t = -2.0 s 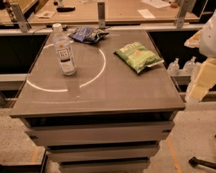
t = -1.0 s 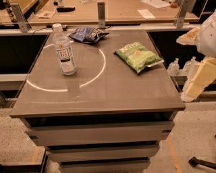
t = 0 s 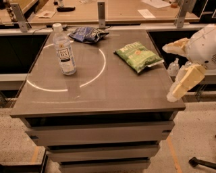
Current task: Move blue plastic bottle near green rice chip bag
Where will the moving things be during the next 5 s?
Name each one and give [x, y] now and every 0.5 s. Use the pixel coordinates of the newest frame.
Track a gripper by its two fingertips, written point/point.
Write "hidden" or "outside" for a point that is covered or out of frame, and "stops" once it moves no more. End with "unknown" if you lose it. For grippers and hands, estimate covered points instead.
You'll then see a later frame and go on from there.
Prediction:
robot gripper: [170, 99]/[164, 49] [164, 94]/[167, 48] [161, 86]/[168, 41] [160, 86]/[166, 41] [140, 88]/[154, 40] [109, 90]/[136, 43] [72, 92]/[111, 52] [61, 86]/[105, 52] [60, 84]/[106, 52] [55, 81]/[103, 52] [41, 77]/[93, 52]

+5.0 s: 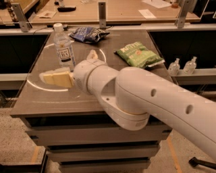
clear plastic bottle with blue label: [64, 52] [64, 52] [64, 52] [64, 52] [64, 52] [62, 51] [55, 50] [58, 50] [61, 50] [73, 51] [86, 53]
robot gripper: [41, 77]/[93, 52] [35, 78]/[86, 55] [40, 79]/[87, 60] [46, 75]/[90, 58] [45, 70]/[87, 51] [40, 65]/[77, 48] [45, 58]/[67, 49] [48, 57]/[69, 49] [53, 56]/[72, 49] [64, 58]/[83, 50] [77, 60]/[95, 53]

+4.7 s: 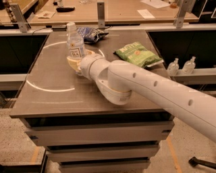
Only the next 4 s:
clear plastic bottle with blue label: [77, 51] [90, 54] [104, 56] [112, 58] stops
robot gripper: [68, 58]/[86, 51] [81, 61]/[99, 54] [93, 63]/[112, 57] [102, 65]/[121, 58] stops

